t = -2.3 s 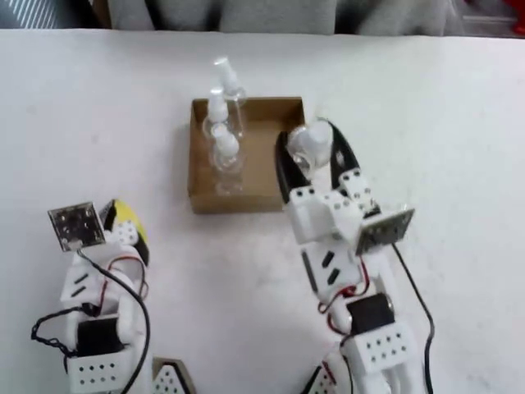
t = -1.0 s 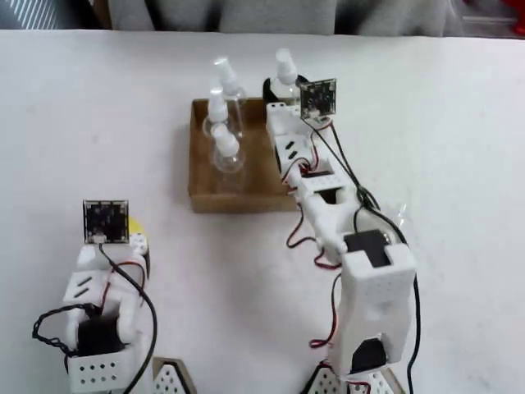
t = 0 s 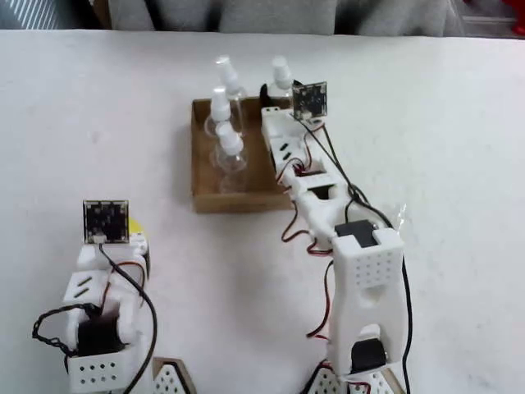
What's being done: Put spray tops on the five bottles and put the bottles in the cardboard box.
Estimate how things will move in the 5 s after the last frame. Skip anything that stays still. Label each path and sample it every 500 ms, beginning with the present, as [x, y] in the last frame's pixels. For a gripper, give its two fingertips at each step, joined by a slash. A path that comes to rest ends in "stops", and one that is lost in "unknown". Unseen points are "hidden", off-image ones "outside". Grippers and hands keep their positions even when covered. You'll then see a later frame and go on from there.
clear spray bottle: [281, 97] [281, 106] stops
right gripper: [264, 84]/[296, 80] [260, 88]/[302, 84] [258, 90]/[306, 85] [258, 81]/[308, 76] [262, 59]/[317, 54] [279, 41]/[340, 37] [324, 81]/[370, 80] [376, 135]/[402, 139] [352, 138]/[371, 138] [329, 152]/[348, 150] [319, 157]/[344, 155]

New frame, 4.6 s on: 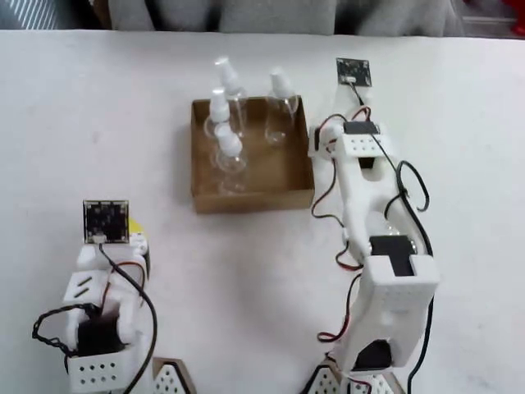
right gripper: [324, 154]/[344, 153] [318, 158]/[345, 156] [315, 160]/[341, 157] [314, 161]/[339, 159] [315, 162]/[336, 163] [325, 165]/[341, 167] [341, 169]/[352, 170] [326, 211]/[336, 207] [307, 278]/[313, 267] [322, 294]/[329, 283] [350, 280]/[363, 271]

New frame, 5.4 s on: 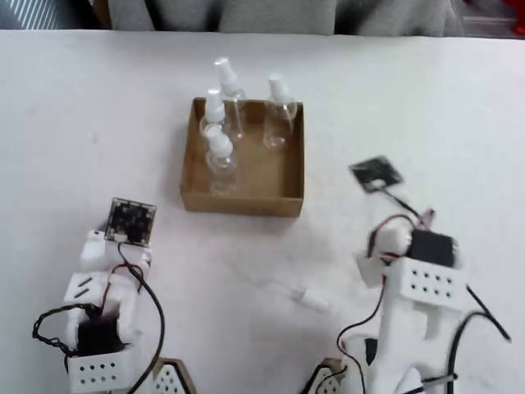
white spray top with tube: [295, 294] [295, 294] [295, 294] [295, 294] [295, 294] hidden hidden hidden hidden [218, 241] [162, 237]
left gripper: [125, 213]/[131, 213] [155, 220]/[161, 223] [187, 225]/[191, 230] [228, 256]/[227, 265] [272, 281]/[263, 300] [302, 282]/[288, 313] [311, 285]/[297, 313] [312, 288]/[302, 310] [282, 277]/[279, 294] [212, 245]/[214, 259] [162, 245]/[171, 257]
right gripper: [373, 268]/[391, 262] [428, 307]/[445, 311] [473, 343]/[486, 355] [473, 344]/[486, 356] [473, 346]/[486, 357] [473, 346]/[486, 357] [473, 346]/[486, 357] [473, 345]/[485, 356] [467, 333]/[480, 343] [453, 306]/[469, 312] [431, 289]/[450, 291]

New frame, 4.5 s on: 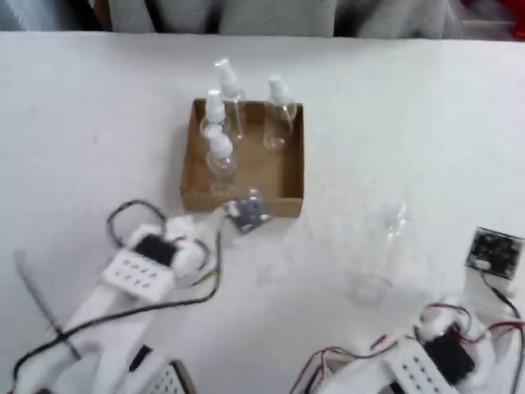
white spray top with tube: [218, 241] [162, 237] [162, 238] [162, 238] [162, 239] [165, 239] stops
left gripper: [212, 245]/[214, 259] [162, 245]/[171, 257] [162, 246]/[171, 257] [162, 247]/[171, 258] stops
right gripper: [453, 306]/[469, 312] [431, 289]/[450, 291] [424, 271]/[443, 275] [417, 254]/[436, 258] [409, 236]/[430, 241] [401, 230]/[425, 241] [394, 223]/[423, 240] [395, 216]/[436, 240] [379, 218]/[421, 242] [372, 219]/[414, 241] [371, 219]/[413, 240]

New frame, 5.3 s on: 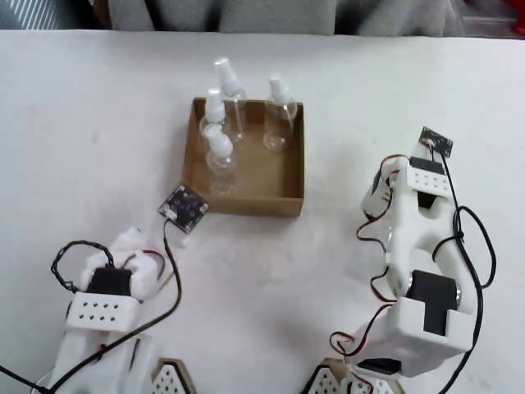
white spray top with tube: [167, 239] [167, 239] [167, 239] [167, 239] [167, 239] [167, 239] [167, 239] [167, 239] [162, 233] [149, 218] [102, 162]
clear plastic bottle: [382, 253] [382, 253] [384, 250] [386, 248] [392, 215] [401, 190] [378, 174] [356, 158] [339, 156] [332, 176] [301, 197]
left gripper: [167, 246]/[175, 259] [167, 246]/[175, 259] [167, 246]/[175, 259] [167, 246]/[175, 259] [167, 246]/[175, 259] [167, 246]/[175, 259] [167, 246]/[175, 259] [167, 246]/[175, 259] [160, 238]/[170, 248] [144, 217]/[158, 223] [92, 146]/[118, 148]
right gripper: [371, 219]/[413, 240] [369, 220]/[414, 243] [367, 219]/[408, 236] [366, 218]/[404, 230] [378, 185]/[415, 197] [383, 154]/[426, 164] [358, 145]/[400, 151] [334, 135]/[374, 138] [316, 136]/[355, 138] [310, 153]/[345, 155] [277, 177]/[313, 175]

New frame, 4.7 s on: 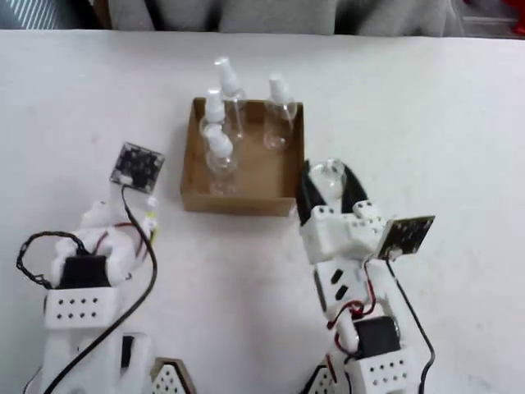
white spray top with tube: [144, 212] [74, 128] [128, 70] [228, 82] [257, 104] [255, 121] [257, 142] [264, 165] [266, 182] [266, 196] [264, 198]
clear plastic bottle: [329, 185] [282, 204] [262, 216] stops
left gripper: [137, 209]/[153, 213] [62, 104]/[94, 104] [107, 51]/[146, 45] [207, 53]/[241, 50] [239, 74]/[271, 73] [239, 93]/[270, 93] [245, 119]/[274, 120] [256, 147]/[283, 152] [258, 168]/[284, 175] [259, 184]/[285, 193] [256, 185]/[282, 195]
right gripper: [307, 160]/[341, 163] [258, 189]/[294, 184] [236, 204]/[270, 195] [237, 206]/[272, 197] stops

